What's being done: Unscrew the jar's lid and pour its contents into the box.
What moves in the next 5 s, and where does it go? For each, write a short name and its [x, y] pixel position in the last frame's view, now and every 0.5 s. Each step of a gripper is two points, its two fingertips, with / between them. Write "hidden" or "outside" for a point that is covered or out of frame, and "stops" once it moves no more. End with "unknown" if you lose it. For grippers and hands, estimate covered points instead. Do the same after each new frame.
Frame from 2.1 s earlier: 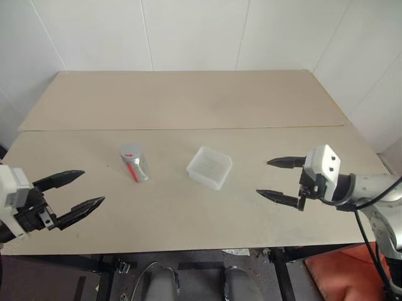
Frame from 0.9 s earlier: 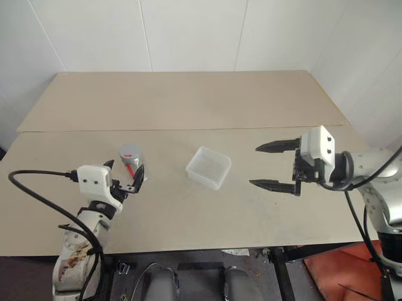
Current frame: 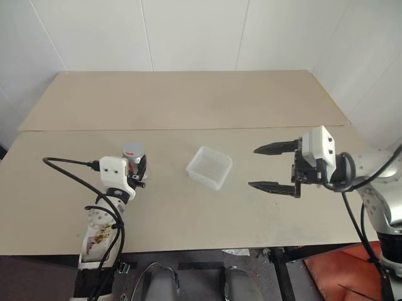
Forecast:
silver jar with red stripe: [137, 163] [149, 160] [169, 157] [182, 161] [185, 172] [174, 167] [171, 161] [169, 161] [161, 162] [165, 160] [166, 159]
round gray lid with red mark: [133, 150] [144, 145] [165, 140] [180, 143] [184, 156] [170, 149] [167, 144] [165, 144] [156, 145] [161, 143] [162, 142]
left gripper: [128, 152]/[145, 154] [148, 146]/[160, 157] [168, 145]/[178, 158] [181, 147]/[190, 164] [183, 156]/[193, 180] [175, 152]/[182, 173] [171, 149]/[179, 164] [169, 149]/[177, 165] [163, 148]/[170, 166] [166, 147]/[174, 163] [167, 146]/[175, 163]
right gripper: [253, 152]/[248, 183] [219, 130]/[210, 162] [188, 126]/[178, 151] [170, 130]/[164, 151] [165, 147]/[177, 172] [173, 134]/[183, 169] [160, 122]/[149, 152] [162, 119]/[148, 146] [190, 108]/[176, 134] [177, 107]/[164, 137] [173, 113]/[160, 143]

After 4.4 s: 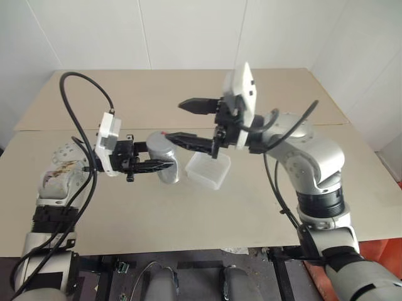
silver jar with red stripe: [165, 160] [165, 159] [166, 159] [163, 156] [163, 157] [166, 159] [166, 159] [170, 153] [175, 144] [180, 132] [192, 110]
round gray lid with red mark: [161, 143] [162, 142] [163, 141] [159, 138] [159, 140] [163, 142] [163, 142] [186, 151] [223, 167] [253, 180] [258, 179]
left gripper: [166, 147]/[174, 163] [167, 146]/[175, 163] [167, 145]/[175, 163] [164, 142]/[171, 160] [165, 144]/[172, 161] [168, 145]/[175, 163] [168, 145]/[176, 163] [171, 141]/[179, 158] [177, 133]/[185, 149] [182, 122]/[190, 136] [190, 105]/[199, 101]
right gripper: [178, 105]/[165, 135] [174, 111]/[161, 142] [169, 117]/[157, 149] [177, 117]/[163, 147] [187, 124]/[177, 156] [164, 120]/[154, 152] [158, 127]/[149, 150] [181, 139]/[171, 158] [221, 158]/[210, 172] [256, 172]/[243, 182] [260, 146]/[244, 163]

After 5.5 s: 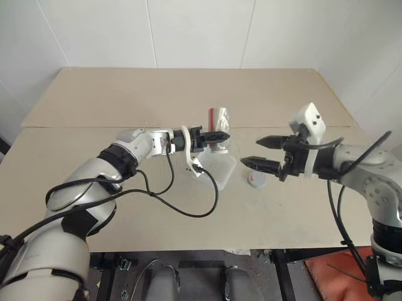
silver jar with red stripe: [219, 130] [205, 116] [190, 101] [202, 94] [217, 120] [201, 128] [166, 134] [193, 133] [225, 133] [210, 103] [176, 127]
left gripper: [225, 130]/[230, 136] [210, 115]/[217, 116] [196, 100]/[204, 95] [207, 98]/[215, 93] [224, 122]/[229, 124] [202, 125]/[211, 129] [159, 125]/[174, 129] [192, 129]/[202, 134] [231, 134]/[236, 139] [214, 106]/[222, 98] [170, 122]/[186, 124]
right gripper: [256, 142]/[240, 160] [254, 141]/[238, 160] [253, 140]/[237, 159] [252, 137]/[235, 157] [252, 135]/[235, 156] [251, 136]/[234, 156] [249, 137]/[232, 158] [249, 134]/[232, 155] [250, 129]/[232, 150] stops

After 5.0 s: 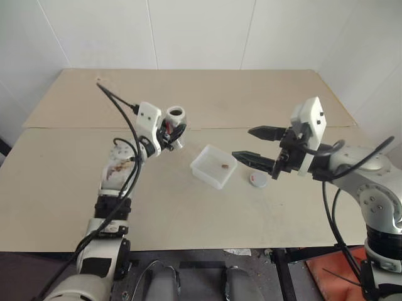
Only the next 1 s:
silver jar with red stripe: [176, 127] [177, 144] [173, 144]
left gripper: [170, 122]/[186, 124] [171, 140]/[188, 144] [134, 156]/[150, 176]
right gripper: [247, 131]/[231, 153] [246, 135]/[231, 157] [251, 140]/[235, 161]

